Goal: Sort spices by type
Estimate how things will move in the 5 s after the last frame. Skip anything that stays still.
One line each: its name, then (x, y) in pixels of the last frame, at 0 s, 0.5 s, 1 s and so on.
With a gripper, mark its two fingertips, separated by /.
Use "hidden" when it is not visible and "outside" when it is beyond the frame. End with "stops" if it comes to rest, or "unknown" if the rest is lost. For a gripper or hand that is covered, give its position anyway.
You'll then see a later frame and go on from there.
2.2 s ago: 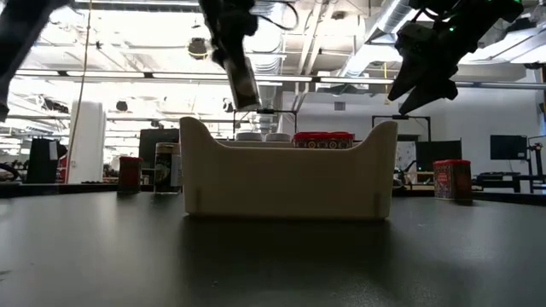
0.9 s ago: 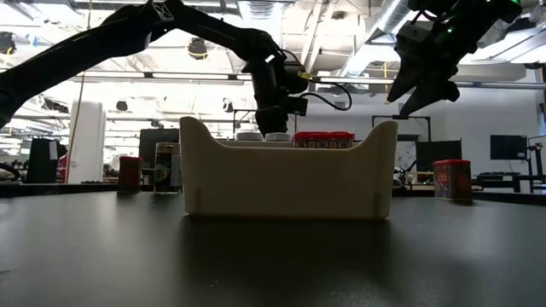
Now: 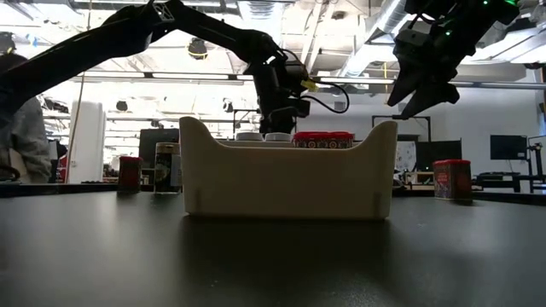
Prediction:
robot's left gripper: (277, 160)/(281, 158) (277, 160)/(282, 158) (276, 160)/(275, 159) (278, 159)/(277, 159) (279, 159)/(277, 158) (273, 133)/(275, 129) (275, 71)/(280, 56) (206, 79)/(212, 67) (180, 81)/(184, 65) (178, 85)/(180, 64) (177, 86)/(179, 65)
robot's right gripper: (388, 107)/(401, 120) (388, 107)/(401, 120) (388, 107)/(401, 120) (387, 106)/(401, 120) (387, 106)/(401, 120) (387, 107)/(401, 121) (386, 105)/(400, 121) (390, 85)/(400, 104) (458, 59)/(467, 74) outside outside

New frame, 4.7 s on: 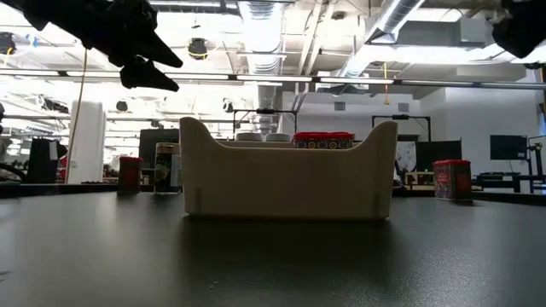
white-capped spice bottle: hidden hidden hidden hidden hidden (447, 39) (322, 63) (297, 110) (306, 136) hidden hidden
robot's right gripper: outside outside outside outside outside (522, 22)/(523, 39) (326, 58)/(332, 68) (303, 108)/(304, 114) (323, 140)/(321, 144) (326, 154)/(323, 157) (327, 153)/(324, 156)

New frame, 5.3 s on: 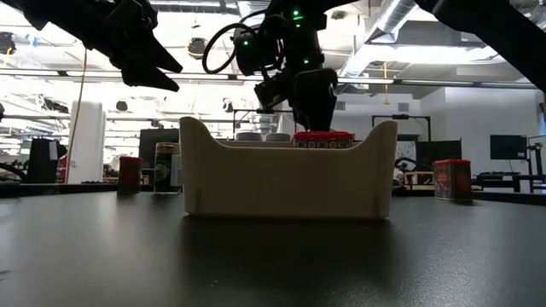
robot's left gripper: (178, 86)/(179, 70) (178, 86)/(179, 69) (178, 86)/(179, 69) (178, 86)/(179, 69) (176, 89)/(177, 72) (176, 89)/(177, 72) (176, 89)/(178, 71) (172, 89)/(189, 74) (191, 102)/(199, 92) (201, 118)/(203, 122) (203, 128)/(192, 133)
robot's right gripper: (326, 152)/(324, 156) (318, 151)/(317, 154) (316, 151)/(314, 154) (315, 150)/(313, 154) (294, 117)/(296, 125) (300, 37)/(306, 53) (359, 81)/(367, 93) (415, 104)/(427, 114) (419, 100)/(431, 109) stops

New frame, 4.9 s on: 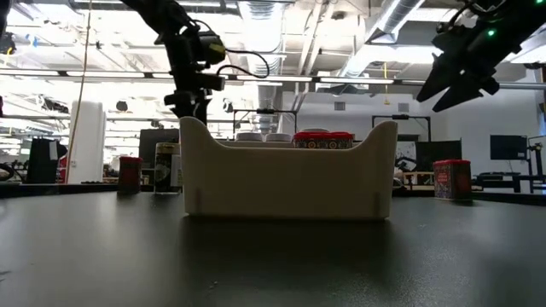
gold-lidded spice jar with dark label: (168, 168) (168, 168) (168, 168) (167, 168) (165, 168) (169, 162) (179, 145) (189, 129) (207, 126) (226, 126) (246, 125)
robot's left gripper: (203, 128)/(193, 133) (201, 129)/(190, 133) (191, 133)/(173, 136) (181, 151)/(163, 149) (171, 155)/(152, 152) (173, 156)/(154, 152) (167, 155)/(152, 151) (180, 133)/(174, 130) (228, 87)/(229, 82) (236, 111)/(237, 106) (243, 120)/(243, 114)

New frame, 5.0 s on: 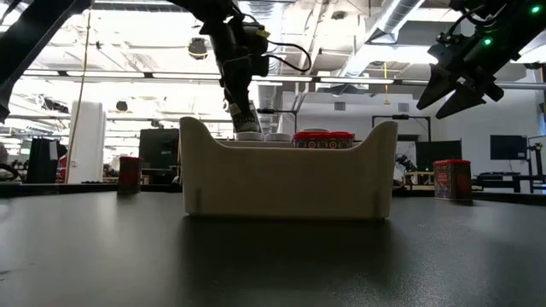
gold-lidded spice jar with dark label: (246, 125) (251, 142) hidden hidden hidden hidden hidden hidden hidden hidden hidden
robot's left gripper: (243, 120)/(243, 114) (249, 135)/(248, 130) (244, 156)/(243, 153) (247, 157)/(247, 155) (249, 157)/(250, 156) (248, 156)/(250, 154) (247, 133)/(251, 127) (237, 94)/(245, 85) (174, 91)/(184, 78) (163, 94)/(173, 78) (163, 93)/(173, 79)
robot's right gripper: (417, 109)/(437, 118) (417, 109)/(437, 118) (417, 109)/(437, 118) (417, 109)/(437, 119) (417, 109)/(437, 119) (417, 109)/(437, 119) (417, 109)/(437, 119) (417, 109)/(437, 119) (389, 95)/(409, 103) (420, 131)/(448, 130) (432, 156)/(461, 151)

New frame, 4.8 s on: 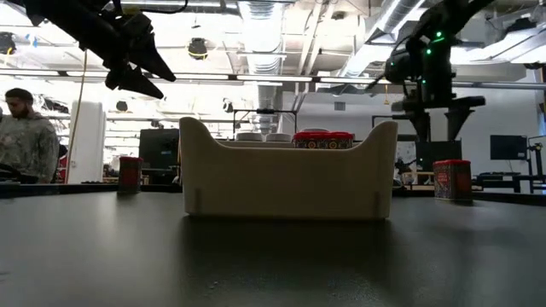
red spice tin: (452, 180) (453, 180) (450, 180) (444, 180) (438, 179) (435, 179) (431, 177) (421, 176) (409, 178) stops
robot's right gripper: (426, 146)/(455, 144) (441, 166)/(470, 157) (443, 179)/(471, 170) (435, 167)/(458, 163) (429, 152)/(430, 152) (399, 143)/(422, 143) (421, 169)/(448, 163) (420, 170)/(440, 167) (391, 149)/(410, 149) (382, 149)/(401, 150) (383, 150)/(413, 149)

